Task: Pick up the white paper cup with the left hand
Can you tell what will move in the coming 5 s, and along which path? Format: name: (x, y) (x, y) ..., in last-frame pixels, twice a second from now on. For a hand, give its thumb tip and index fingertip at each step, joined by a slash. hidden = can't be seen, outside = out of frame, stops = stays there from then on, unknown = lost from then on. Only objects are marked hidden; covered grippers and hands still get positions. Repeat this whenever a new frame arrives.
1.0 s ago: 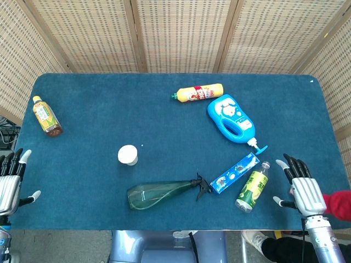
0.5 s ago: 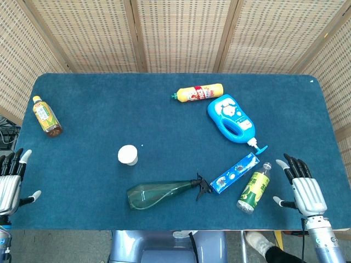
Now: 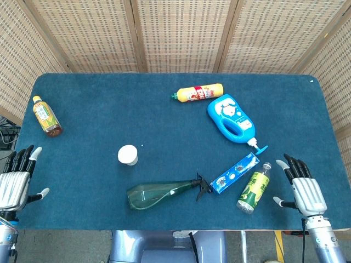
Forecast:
white paper cup: (128, 155) (128, 155) (128, 155) (128, 155) (129, 156) (132, 153) (134, 151) (125, 154) stops
left robot hand: (48, 189)/(41, 148) (78, 173)/(82, 135) (105, 166)/(113, 133) (122, 165)/(131, 135) (125, 165)/(133, 140) (129, 161)/(132, 139) (131, 158)/(131, 140) (119, 162)/(121, 144) (118, 162)/(118, 132) (121, 163)/(125, 135) (126, 164)/(131, 139)
right robot hand: (274, 197)/(276, 161) (276, 196)/(280, 159) (277, 195)/(282, 158) (278, 195)/(283, 157) (279, 194)/(285, 156) (280, 194)/(286, 156) (278, 195)/(283, 158) (277, 196)/(283, 158) (277, 196)/(282, 158) (279, 195)/(285, 157) (280, 194)/(286, 157)

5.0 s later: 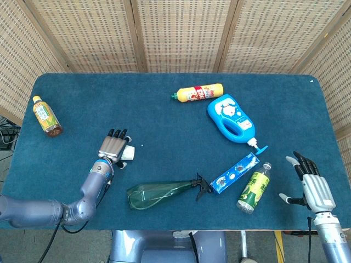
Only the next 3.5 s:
white paper cup: (123, 153) (123, 153) (127, 150) (130, 145) (131, 151) (128, 154) (125, 156) (125, 156)
left robot hand: (126, 164)/(131, 139) (127, 164)/(132, 141) (130, 158)/(134, 139) (134, 152)/(135, 136) (135, 157)/(135, 140) (127, 161)/(126, 139) (112, 158)/(107, 128) (97, 153)/(89, 121)

